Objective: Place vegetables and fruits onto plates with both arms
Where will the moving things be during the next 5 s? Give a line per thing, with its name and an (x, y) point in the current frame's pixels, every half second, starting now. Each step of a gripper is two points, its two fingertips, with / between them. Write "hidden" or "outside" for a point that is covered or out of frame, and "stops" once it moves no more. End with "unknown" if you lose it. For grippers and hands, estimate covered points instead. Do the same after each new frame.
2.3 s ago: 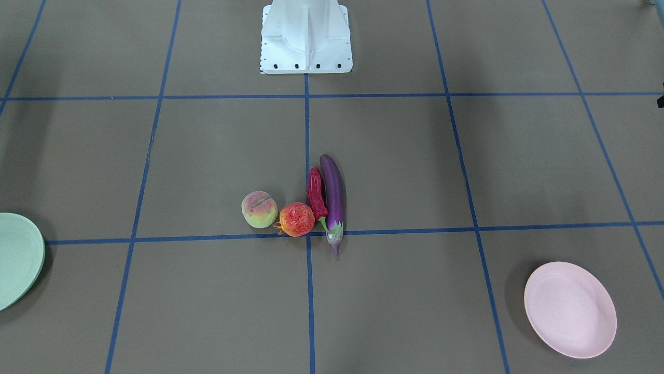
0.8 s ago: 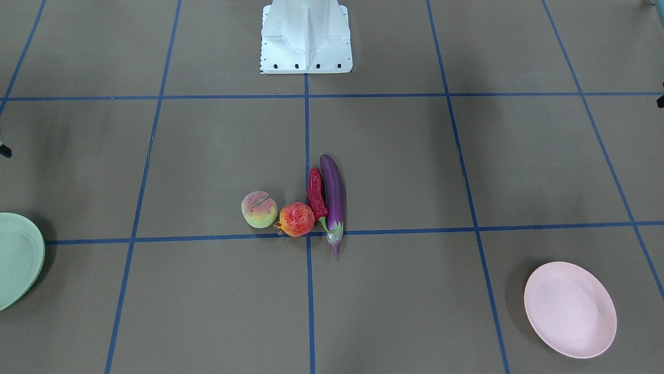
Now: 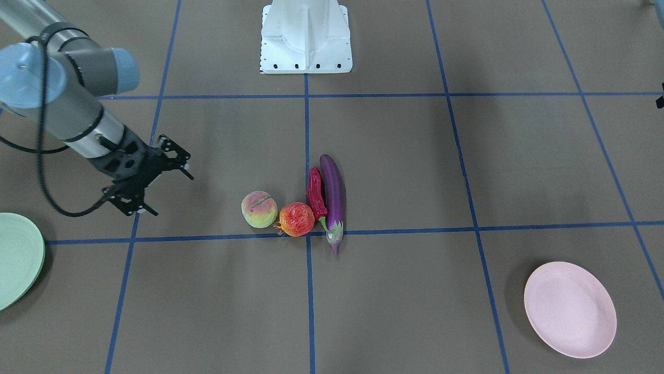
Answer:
green-pink peach: (259, 209) (259, 209) (259, 209) (260, 209) (260, 210) (222, 220) (163, 234) (103, 247) (62, 247) (33, 239) (3, 230)
robot's right gripper: (187, 178)/(154, 210) (254, 193)/(224, 222) (266, 194)/(239, 221) (271, 192)/(245, 219) (274, 195)/(248, 220) (272, 198)/(249, 217) (242, 210)/(213, 227) (117, 237)/(80, 252) (16, 231)/outside (10, 231)/outside (47, 235)/(0, 256)

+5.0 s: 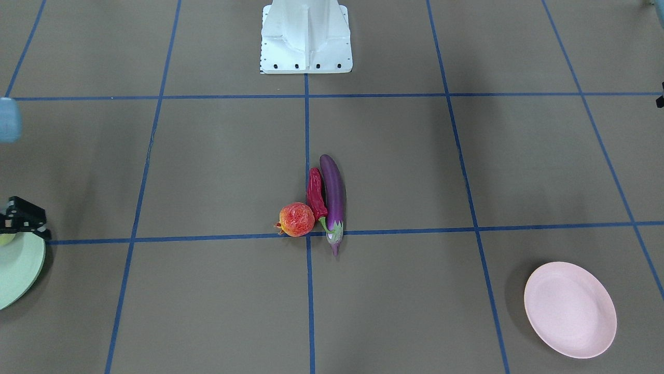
red pomegranate: (297, 219) (297, 219) (297, 219) (297, 219) (297, 219) (297, 219) (297, 219) (297, 219) (297, 220) (298, 220) (241, 242)
robot's right gripper: (54, 234)/(7, 256) (193, 206)/(153, 231) (294, 195)/(256, 213) (315, 195)/(279, 210) (310, 201)/(275, 215) (311, 203)/(276, 217) (313, 206)/(278, 220) (313, 207)/(278, 221) (313, 209)/(279, 223) (312, 211)/(284, 223) (278, 223)/(248, 237)

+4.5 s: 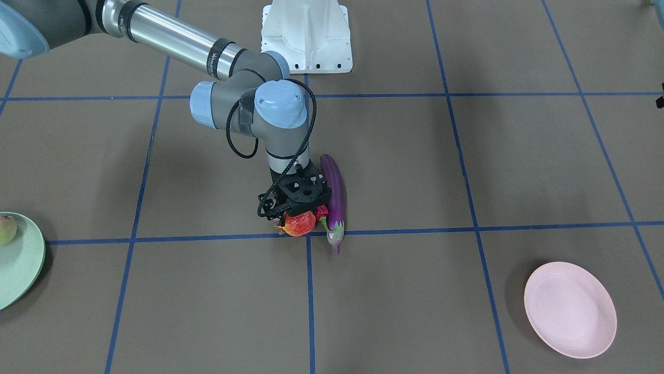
red pomegranate: (298, 220) (237, 243) hidden hidden hidden hidden hidden hidden hidden hidden hidden
robot's left gripper: outside/(657, 107) outside/(657, 107) outside/(657, 107) outside/(657, 107) outside/(657, 107) outside/(662, 119) outside/(655, 144) (554, 172)/(513, 161) (418, 178)/(380, 177) (360, 172)/(324, 176) (348, 166)/(318, 169)
robot's right gripper: (311, 211)/(284, 223) (272, 225)/(242, 239) (131, 258)/(94, 273) outside outside outside outside outside stops

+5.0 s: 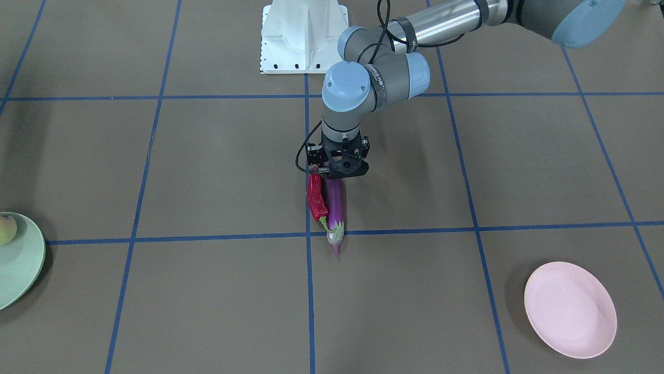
purple eggplant: (333, 203) (333, 203) (390, 230) (448, 258) (509, 288) (579, 324) (595, 334) (586, 330) stops
robot's left gripper: (347, 165)/(318, 169) (342, 167)/(318, 169) (334, 176)/(321, 177) (386, 200)/(373, 203) (510, 246)/(495, 249) (588, 290)/(572, 293) (590, 295)/(553, 300) (465, 249)/(426, 250) (350, 198)/(313, 202) (326, 181)/(290, 188) (327, 191)/(294, 198)

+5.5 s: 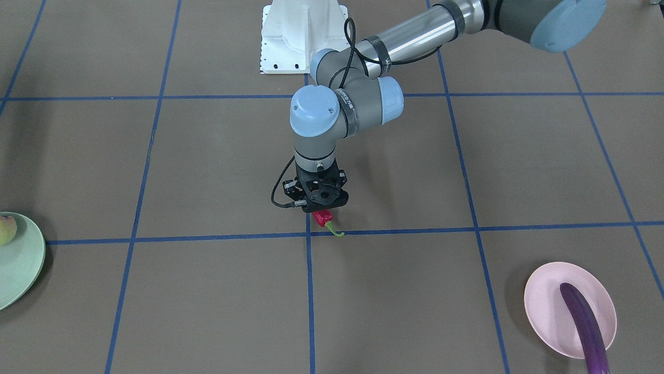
red chili pepper: (320, 204) (422, 253) (524, 293) (581, 304) (551, 291) stops
robot's left gripper: (320, 203)/(307, 205) (387, 243)/(373, 243) (538, 292)/(521, 290) (613, 310)/(581, 305) (624, 298)/(572, 288) outside/(637, 246) outside outside outside outside outside

